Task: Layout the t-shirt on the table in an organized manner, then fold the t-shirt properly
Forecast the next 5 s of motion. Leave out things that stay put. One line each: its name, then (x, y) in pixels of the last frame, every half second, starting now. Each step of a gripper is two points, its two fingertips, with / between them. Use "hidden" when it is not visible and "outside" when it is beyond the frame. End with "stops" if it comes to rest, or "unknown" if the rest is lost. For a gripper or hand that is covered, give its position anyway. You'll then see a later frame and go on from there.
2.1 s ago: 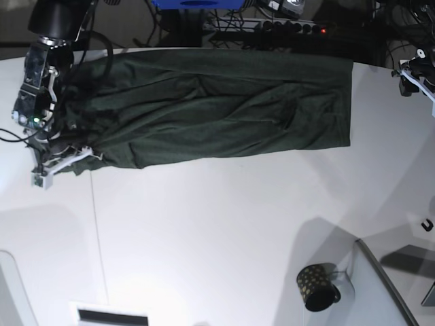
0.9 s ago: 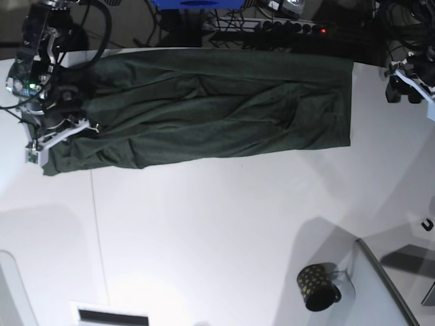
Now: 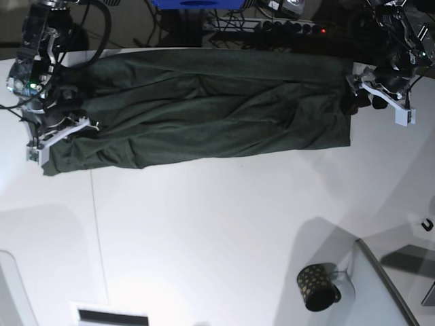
dark green t-shirt: (197, 107) (197, 107) (197, 107) (211, 110) (202, 111) (187, 110) (181, 110) (179, 110) (176, 110) stops
robot's left gripper: (373, 106)/(345, 110) (341, 110)/(313, 113) (325, 115)/(320, 116) (358, 128)/(356, 128) (314, 125)/(312, 124) (237, 134)/(235, 133) (210, 130)/(208, 129) (211, 138)/(208, 138) (190, 140)/(165, 125) (355, 121)/(355, 121) (403, 85)/(403, 85)
robot's right gripper: (73, 144)/(73, 144) (74, 143)/(73, 143) (74, 143)/(73, 143) (74, 139)/(74, 139) (74, 139)/(73, 139) (73, 139)/(72, 139) (72, 139)/(72, 139) (72, 140)/(72, 140) (69, 144)/(69, 144) (176, 129)/(171, 133) (239, 93)/(221, 114)

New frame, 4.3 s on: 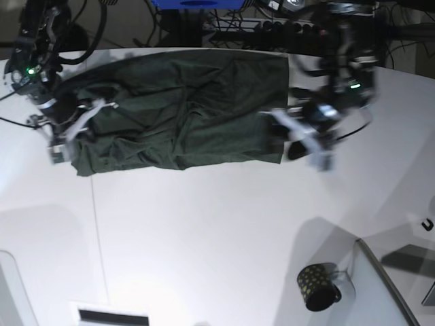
robot's left gripper: (277, 155)/(259, 149) (403, 90)/(403, 90) (402, 86)/(402, 86) (402, 85)/(402, 85) (399, 80)/(399, 80) (399, 83)/(399, 83) (399, 83)/(399, 83) (398, 83)/(398, 83) stops
robot's right gripper: (100, 146)/(100, 146) (233, 100)/(212, 122) (242, 103)/(223, 123) (232, 107)/(229, 110) (212, 95)/(211, 96) (198, 92)/(193, 97) (197, 93)/(186, 104) (210, 89)/(209, 90) (184, 82)/(184, 82) (186, 88)/(186, 88) (189, 142)/(181, 149)

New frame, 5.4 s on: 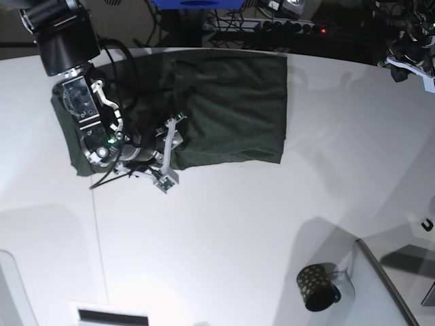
dark green t-shirt: (175, 110) (175, 110) (175, 110) (175, 110) (175, 110) (175, 110) (173, 110) (167, 111) (172, 108) (183, 107) (193, 107)
robot's left gripper: (396, 78)/(396, 78) (396, 78)/(396, 78) (397, 78)/(397, 79) (393, 83)/(393, 83) (328, 120)/(328, 120) (313, 126)/(313, 126) (263, 132)/(263, 132) (257, 138)/(257, 138) (231, 132)/(231, 132) stops
robot's right gripper: (187, 144)/(170, 157) (191, 148)/(191, 149) (191, 165)/(190, 166) (95, 178)/(65, 181) (65, 133)/(41, 129) (99, 123)/(72, 124) (116, 126)/(91, 128) (110, 124)/(108, 125) (116, 146)/(114, 146) (198, 124)/(196, 126) (215, 117)/(214, 119)

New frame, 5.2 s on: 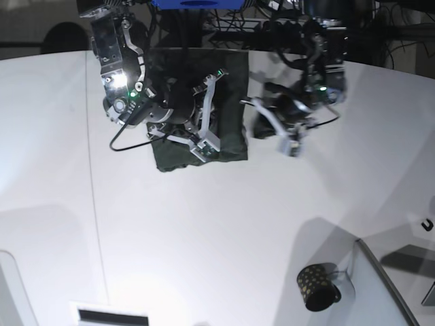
robot's left gripper: (256, 135)/(255, 135) (367, 110)/(367, 110) (403, 81)/(403, 81) (401, 81)/(401, 81) (398, 77)/(398, 77) stops
robot's right gripper: (224, 113)/(221, 115) (242, 95)/(225, 111) (198, 135)/(175, 145) (192, 130)/(182, 134) (201, 99)/(200, 99) (229, 69)/(229, 69) (237, 72)/(224, 92) (187, 139)/(169, 149) (183, 140)/(172, 146) (224, 137)/(223, 138) (238, 149)/(236, 150)

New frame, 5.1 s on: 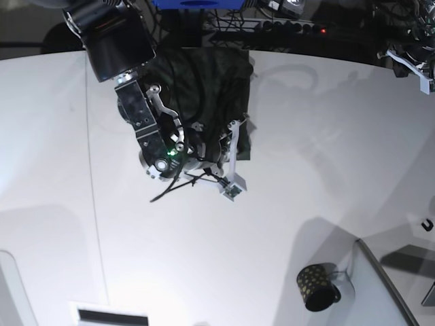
robot's left gripper: (397, 74)/(397, 74) (397, 74)/(397, 74) (397, 75)/(397, 75) (397, 76)/(397, 76) (397, 76)/(397, 76) (397, 76)/(397, 76) (397, 76)/(397, 76) (397, 76)/(397, 76) (368, 84)/(368, 84) (350, 92)/(350, 92) (292, 120)/(265, 116)
robot's right gripper: (240, 150)/(238, 151) (281, 145)/(279, 146) (229, 125)/(222, 130) (234, 102)/(213, 115) (241, 106)/(232, 111) (255, 94)/(253, 96) (256, 100)/(235, 112) (244, 102)/(240, 104) (261, 89)/(250, 98) (208, 153)/(192, 159) (157, 138)/(140, 141)

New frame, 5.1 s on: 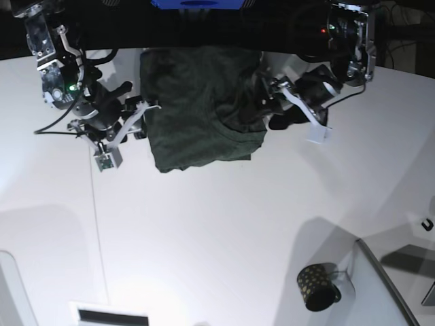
dark green t-shirt: (201, 106) (201, 106) (210, 110) (222, 112) (238, 122) (237, 126) (225, 124) (192, 112) (186, 116) (190, 123) (192, 128)
robot's left gripper: (271, 125)/(244, 120) (243, 114)/(213, 107) (226, 125)/(223, 124) (244, 123)/(243, 120) (253, 155)/(253, 151) (222, 159)/(223, 155) (226, 153)/(225, 149) (184, 140)/(183, 137) (187, 145)/(186, 141) (203, 174)/(199, 148) (185, 204)/(181, 171)
robot's right gripper: (151, 137)/(135, 140) (134, 142)/(118, 144) (78, 151)/(63, 149) (72, 149)/(58, 146) (81, 147)/(66, 144) (77, 142)/(63, 138) (77, 144)/(63, 140) (75, 145)/(61, 140) (75, 144)/(61, 140) (75, 144)/(61, 140) (76, 149)/(62, 144)

